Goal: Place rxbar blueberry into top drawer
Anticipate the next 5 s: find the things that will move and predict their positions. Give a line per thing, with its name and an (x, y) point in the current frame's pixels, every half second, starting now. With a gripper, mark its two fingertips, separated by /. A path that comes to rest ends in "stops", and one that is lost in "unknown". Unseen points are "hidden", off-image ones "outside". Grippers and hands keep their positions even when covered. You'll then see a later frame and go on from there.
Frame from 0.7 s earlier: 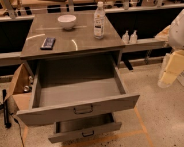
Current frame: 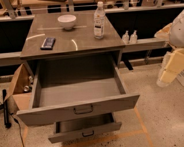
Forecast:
robot gripper with yellow fingers: (161, 84)/(155, 36) (124, 67)/(130, 25) (87, 50)/(105, 15) (62, 52)/(88, 15) (60, 51)/(89, 14) (64, 58)/(90, 29) (67, 57)/(94, 33) (67, 54)/(95, 35) (63, 52)/(91, 33) (57, 52)/(85, 33) (46, 50)/(76, 31)

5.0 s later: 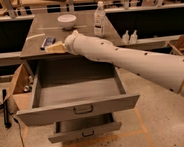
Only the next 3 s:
robot gripper with yellow fingers: (46, 50)/(76, 31) (35, 49)/(66, 31) (30, 50)/(61, 33) (28, 49)/(58, 33) (26, 48)/(57, 33) (27, 49)/(58, 33) (28, 49)/(59, 36)

